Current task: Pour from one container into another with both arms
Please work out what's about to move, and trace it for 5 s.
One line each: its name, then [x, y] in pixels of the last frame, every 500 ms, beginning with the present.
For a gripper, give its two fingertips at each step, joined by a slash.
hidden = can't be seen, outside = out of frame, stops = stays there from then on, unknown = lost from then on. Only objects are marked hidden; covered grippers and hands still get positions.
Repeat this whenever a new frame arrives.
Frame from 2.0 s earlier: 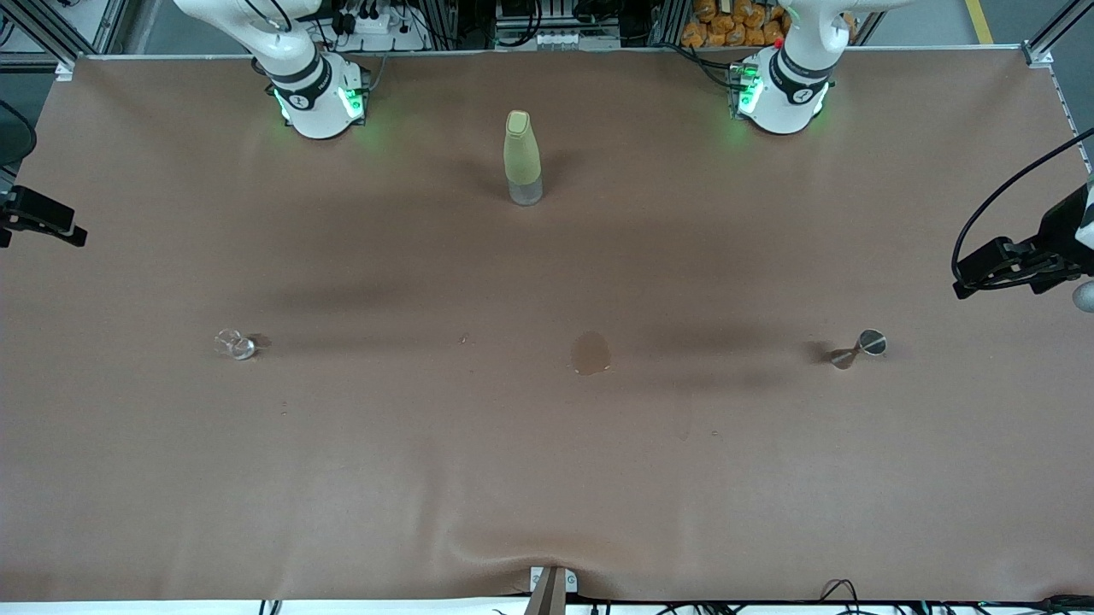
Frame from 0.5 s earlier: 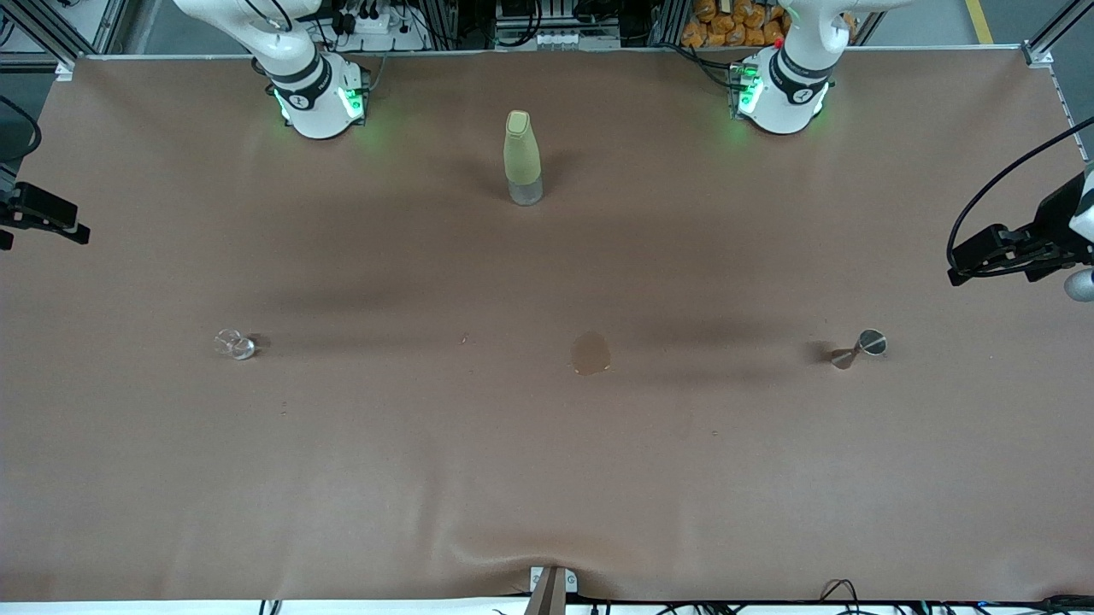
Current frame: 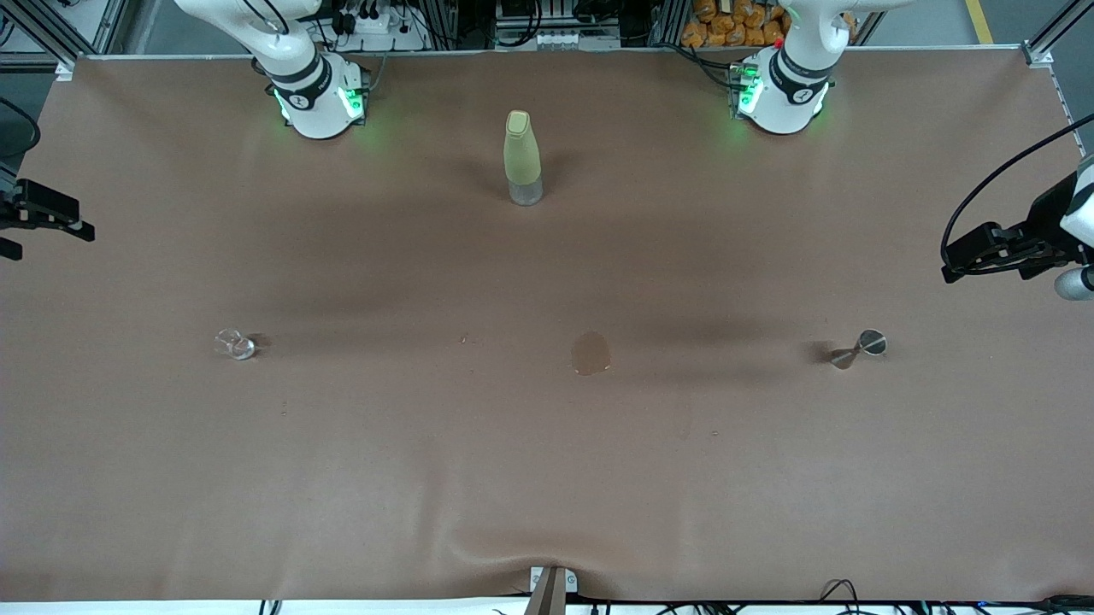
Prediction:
small clear glass: [236, 345] [236, 345] [236, 345] [236, 345] [236, 345] [236, 345] [236, 345] [237, 344] [245, 347] [263, 359] [294, 357]
robot's left gripper: [947, 278]/[1016, 275] [947, 278]/[1016, 275] [946, 278]/[1015, 275] [948, 274]/[1019, 279] [998, 277]/[1051, 310] [967, 304]/[997, 350] [942, 321]/[962, 371] [901, 326]/[913, 375] [881, 326]/[892, 373] [860, 330]/[870, 376] [849, 330]/[858, 375]
robot's right gripper: [23, 253]/[90, 236] [16, 267]/[74, 236] [59, 303]/[87, 254] [155, 334]/[166, 287] [198, 353]/[211, 308] [215, 364]/[230, 321] [228, 366]/[241, 324] [235, 358]/[242, 336] [237, 357]/[243, 334] [273, 373]/[276, 348] [330, 386]/[332, 360]

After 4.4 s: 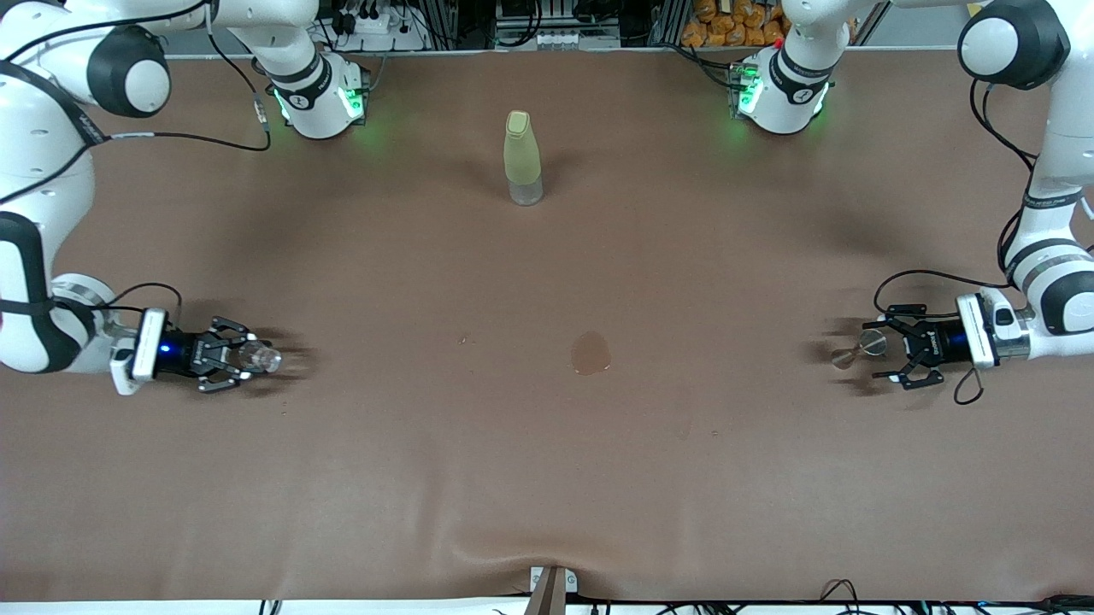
small clear glass: [260, 359] [290, 357] [320, 355] [350, 354] [368, 342] [383, 333] [380, 335] [375, 327] [413, 325] [461, 317] [510, 309]
steel jigger: [858, 350] [858, 350] [858, 350] [858, 350] [858, 350] [858, 350] [847, 356] [807, 373] [707, 382] [654, 373] [608, 361]
robot's left gripper: [863, 329]/[872, 375] [851, 330]/[859, 375] [845, 331]/[852, 373] [846, 333]/[853, 370] [845, 340]/[851, 366] [845, 348]/[847, 359] [836, 355]/[838, 365] [794, 373]/[796, 384] [699, 384]/[699, 395] [594, 366]/[594, 377] [553, 351]/[553, 361]
robot's right gripper: [266, 371]/[270, 346] [325, 385]/[328, 359] [326, 389]/[330, 361] [358, 370]/[363, 341] [391, 357]/[396, 328] [391, 350]/[395, 321] [388, 350]/[393, 321] [382, 345]/[387, 315] [416, 341]/[422, 310] [521, 320]/[530, 289] [561, 304]/[572, 274]

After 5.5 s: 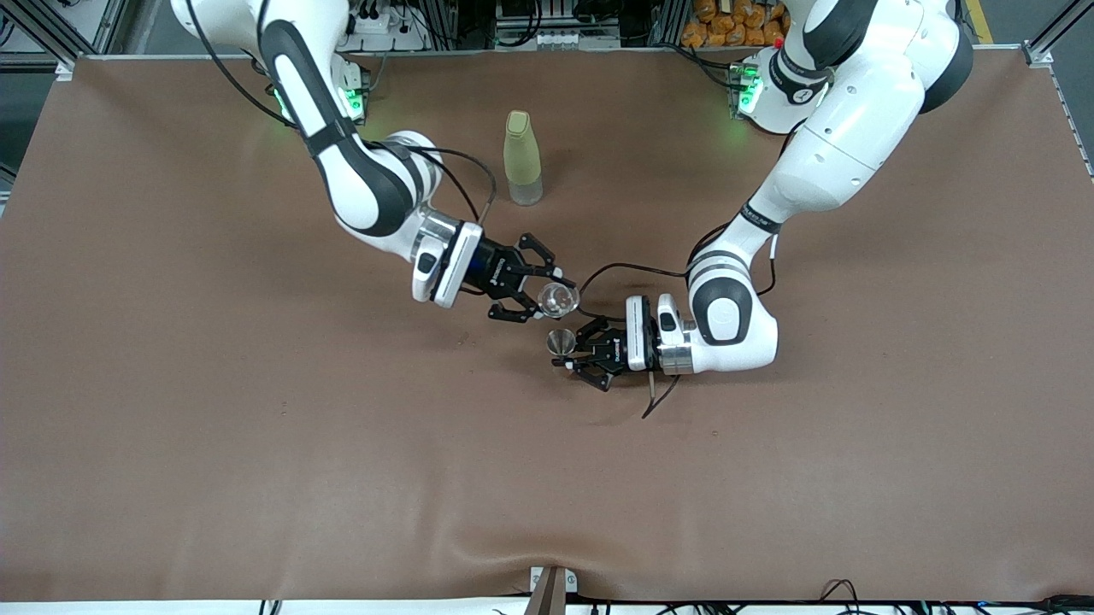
small clear glass: [557, 301] [568, 299] [576, 298] [575, 316] stops
robot's right gripper: [565, 316]/[577, 289] [582, 308]/[595, 284] [582, 313]/[594, 289] [579, 333]/[592, 312] [578, 334]/[590, 316] [583, 328]/[594, 313] stops

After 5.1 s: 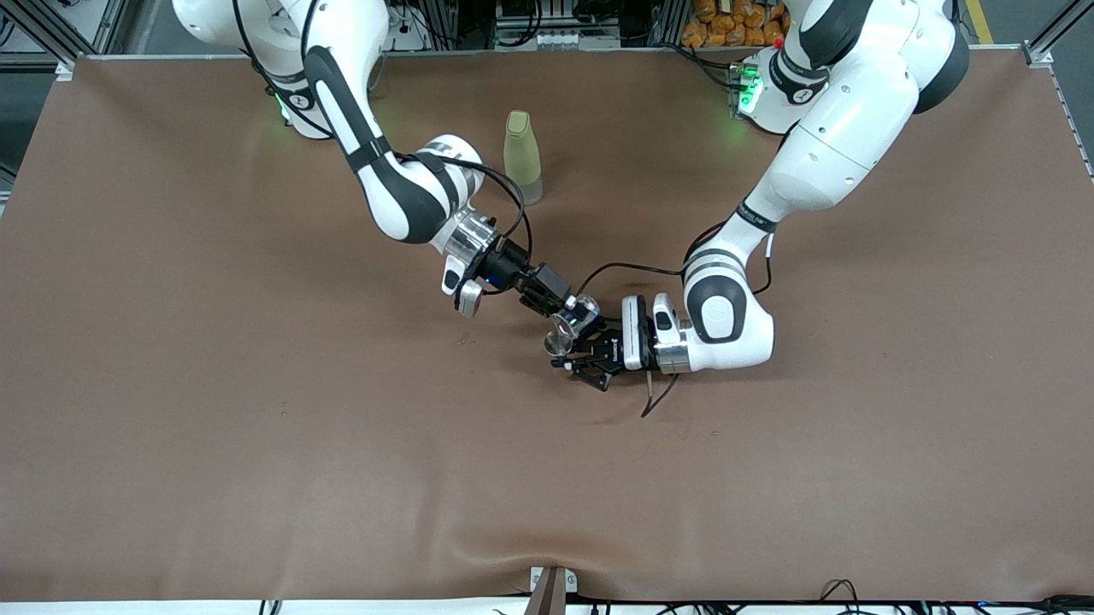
small clear glass: [578, 316] [578, 316] [578, 318] [576, 318] [574, 320] [573, 321] [572, 322] [547, 334] [482, 367] [412, 381] [305, 345]
steel jigger: [559, 349] [559, 349] [559, 349] [559, 349] [559, 349] [559, 349] [560, 350] [574, 359] [633, 369] [700, 368] [803, 348]
robot's left gripper: [551, 353]/[551, 363] [551, 353]/[551, 363] [551, 353]/[551, 363] [551, 353]/[551, 363] [551, 353]/[551, 363] [551, 353]/[551, 363] [553, 354]/[553, 364] [564, 365]/[564, 375] [612, 379]/[613, 390] [693, 366]/[693, 376] [792, 347]/[793, 358]
robot's right gripper: [581, 324]/[588, 318] [581, 324]/[587, 319] [582, 324]/[587, 320] [580, 324]/[585, 322] [578, 325]/[581, 326] [577, 325]/[579, 328] [580, 324]/[583, 326] [549, 341]/[560, 338] [496, 378]/[511, 369] [414, 391]/[425, 372] [308, 357]/[312, 333]

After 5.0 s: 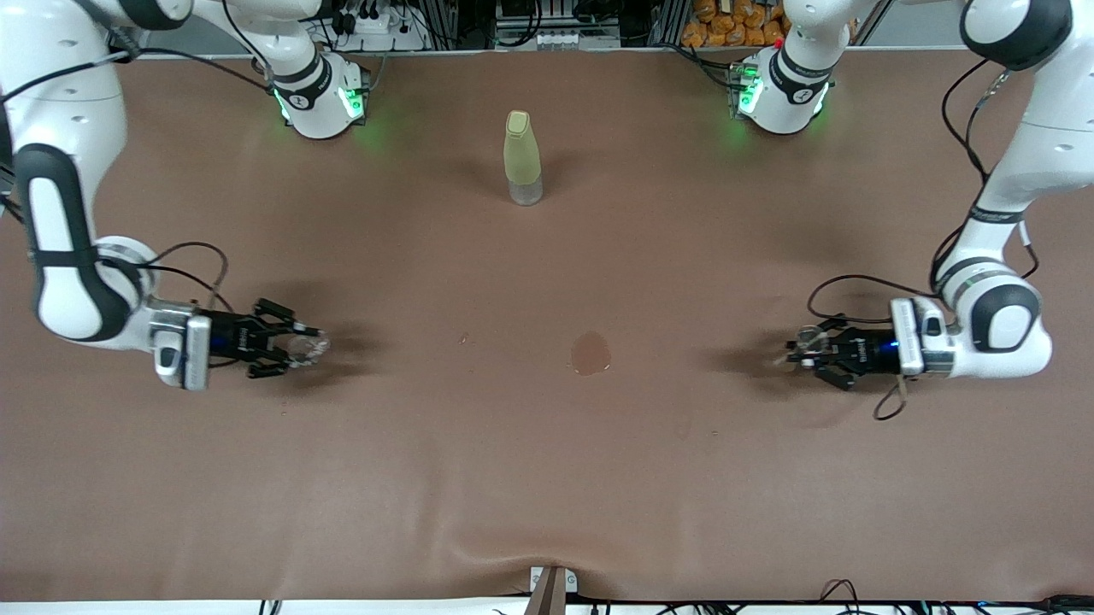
small clear glass: [308, 347] [265, 322] [263, 316] [263, 310] stops
steel jigger: [800, 349] [852, 345] stops
robot's left gripper: [787, 347]/[788, 358] [840, 345]/[842, 355] [838, 342]/[841, 353] [845, 344]/[847, 354] [844, 344]/[846, 354] [842, 345]/[845, 355] [842, 340]/[848, 361] [847, 331]/[856, 365] [890, 320]/[900, 366] [942, 326]/[952, 375] [949, 332]/[964, 375]
robot's right gripper: [314, 358]/[318, 335] [272, 337]/[274, 312] [269, 322]/[272, 299] [262, 321]/[264, 298] [264, 323]/[265, 284] [258, 320]/[254, 276] [214, 339]/[203, 292] [209, 359]/[207, 312] [214, 388]/[229, 352] [164, 353]/[205, 335] [93, 290]/[155, 282]

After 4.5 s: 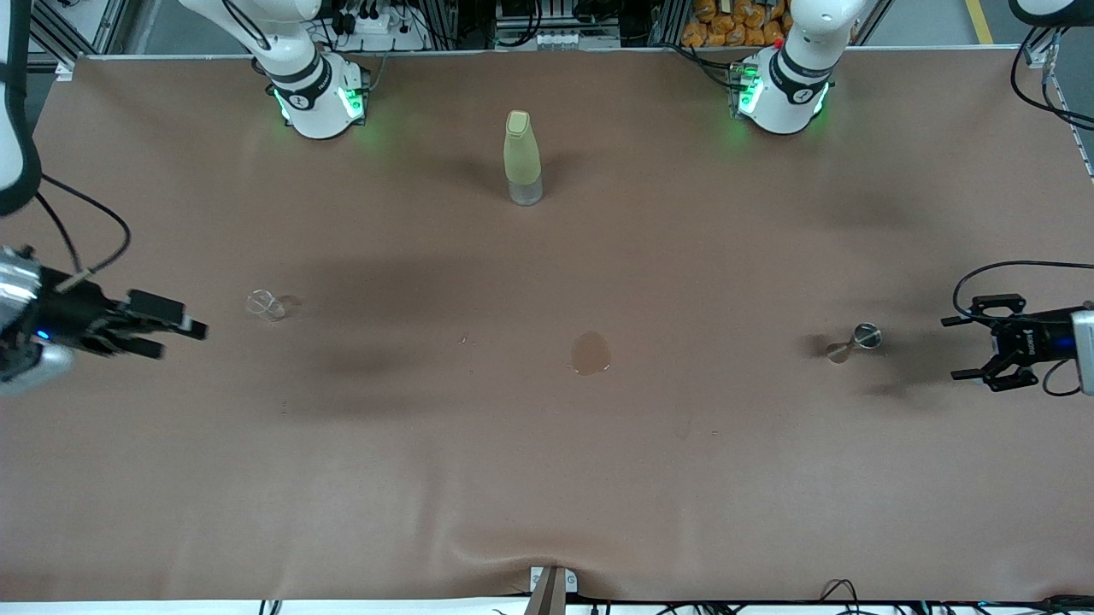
robot's left gripper: [943, 327]/[953, 375] [948, 332]/[963, 374] [925, 332]/[963, 360] [941, 340]/[996, 341] [949, 344]/[1005, 333] [960, 342]/[1018, 330] [945, 353]/[1002, 337] [943, 346]/[1002, 336] [936, 329]/[996, 326] [949, 329]/[1013, 326] [949, 319]/[1012, 317]
robot's right gripper: [159, 351]/[201, 334] [91, 288]/[153, 280] [11, 200]/[85, 192] [6, 188]/[82, 181] [17, 180]/[89, 173] [27, 180]/[97, 172] [33, 183]/[101, 174] [37, 184]/[104, 175] [40, 184]/[106, 175] [40, 183]/[106, 174] [32, 189]/[100, 180]

